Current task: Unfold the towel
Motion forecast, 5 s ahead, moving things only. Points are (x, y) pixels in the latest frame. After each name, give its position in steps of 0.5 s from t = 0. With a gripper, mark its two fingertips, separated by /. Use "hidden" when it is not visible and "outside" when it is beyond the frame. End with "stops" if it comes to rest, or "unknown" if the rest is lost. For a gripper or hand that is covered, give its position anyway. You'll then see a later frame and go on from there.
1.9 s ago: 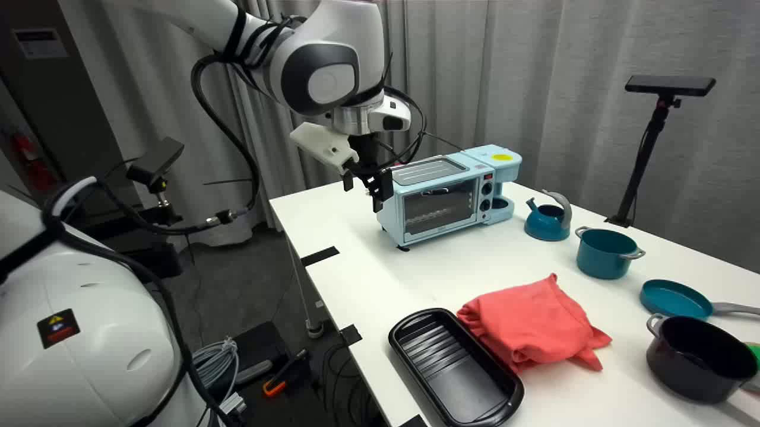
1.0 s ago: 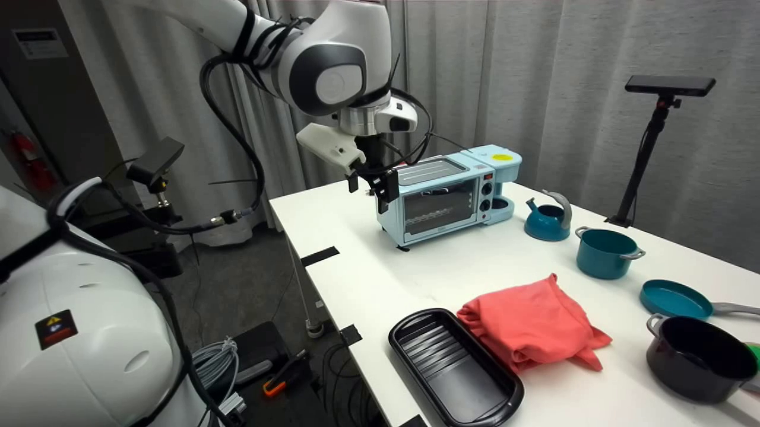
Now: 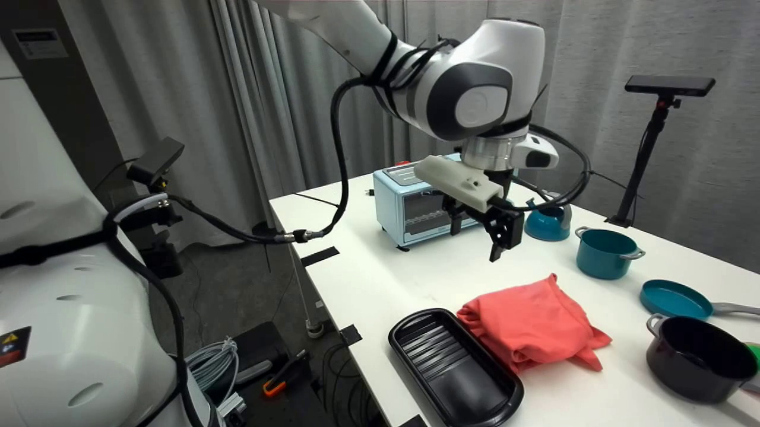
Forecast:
coral red cloth: (531, 324) (531, 324) (531, 324) (531, 324) (531, 325) (531, 325) (530, 326) (528, 323) (518, 314) (508, 305) (501, 299)
gripper: (493, 258)/(456, 235) (534, 300)/(494, 269) (544, 312)/(503, 280) (554, 327)/(513, 293) (558, 366)/(520, 324) (533, 377)/(507, 341) (518, 363)/(510, 352) (517, 321)/(515, 320) (488, 257)/(486, 256) (451, 235)/(450, 235) (441, 244)/(427, 237)

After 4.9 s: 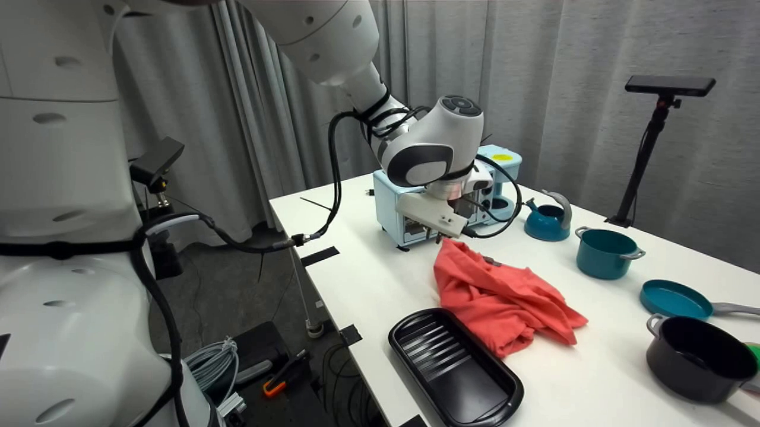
gripper: (438, 241)/(429, 237) (467, 251)/(439, 236) (515, 276)/(483, 252) (544, 302)/(514, 275) (536, 306)/(519, 286) (525, 293)/(522, 289) (497, 256)/(496, 256) (446, 236)/(445, 236) (455, 238)/(442, 229) (494, 266)/(465, 243) (513, 303)/(481, 278)

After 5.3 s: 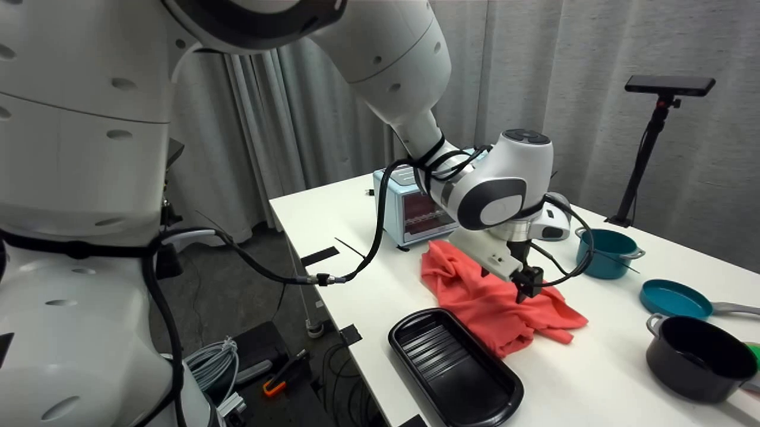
coral red cloth: (495, 297) (495, 297) (495, 297) (495, 297) (495, 297) (494, 297) (492, 297) (490, 300) (485, 309) (481, 317) (480, 319)
gripper: (518, 301)/(486, 277) (514, 287)/(483, 266) (510, 286)/(483, 268) (504, 289)/(483, 274) (496, 290)/(486, 282) (492, 285)/(491, 285) (485, 275)/(485, 275) (456, 267)/(456, 267) (425, 337)/(412, 327) (451, 341)/(414, 319) (470, 307)/(434, 285)

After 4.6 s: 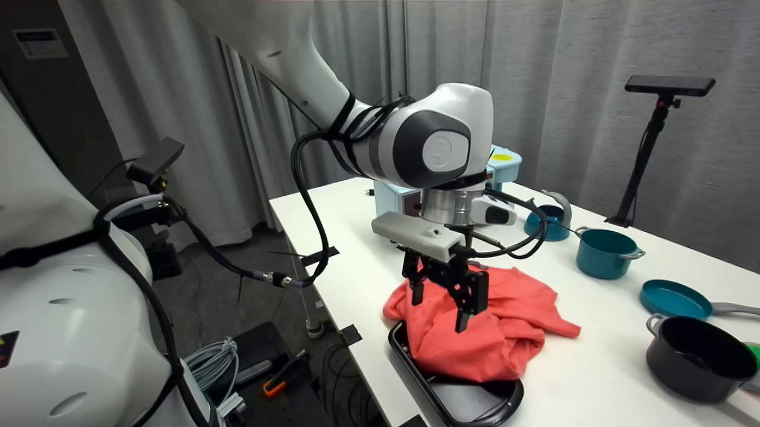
coral red cloth: (480, 319) (480, 319) (480, 319) (480, 319) (480, 319) (481, 324) (483, 333) stops
gripper: (459, 330)/(419, 306) (472, 308)/(436, 287) (481, 318)/(448, 298) (479, 316)/(460, 305) (477, 300)/(476, 299) (478, 334)/(476, 333) (489, 414)/(477, 403) (484, 391)/(451, 362) (461, 329)/(433, 301) (448, 339)/(426, 313) (434, 337)/(427, 328)

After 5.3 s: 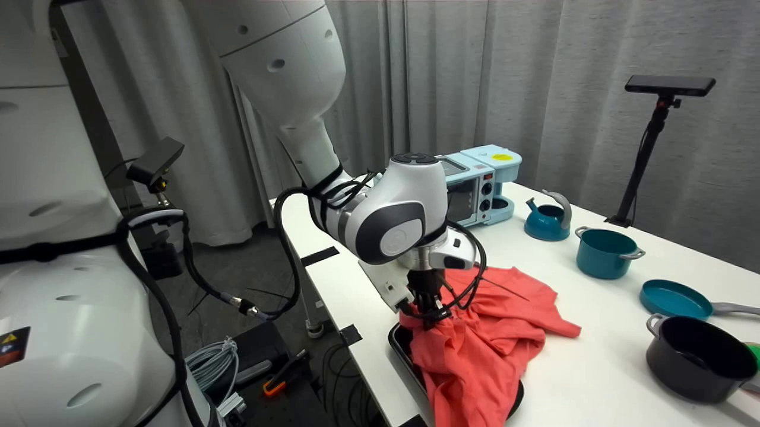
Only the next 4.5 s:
coral red cloth: (482, 336) (474, 335) (461, 335) (447, 340) stops
gripper: (428, 326)/(427, 325) (398, 322)/(397, 321) (366, 327)/(361, 321) (342, 343)/(326, 316) (358, 327)/(338, 294) (409, 286)/(382, 259) (443, 243)/(412, 222) (459, 205)/(423, 189) (462, 189)/(425, 175) unknown

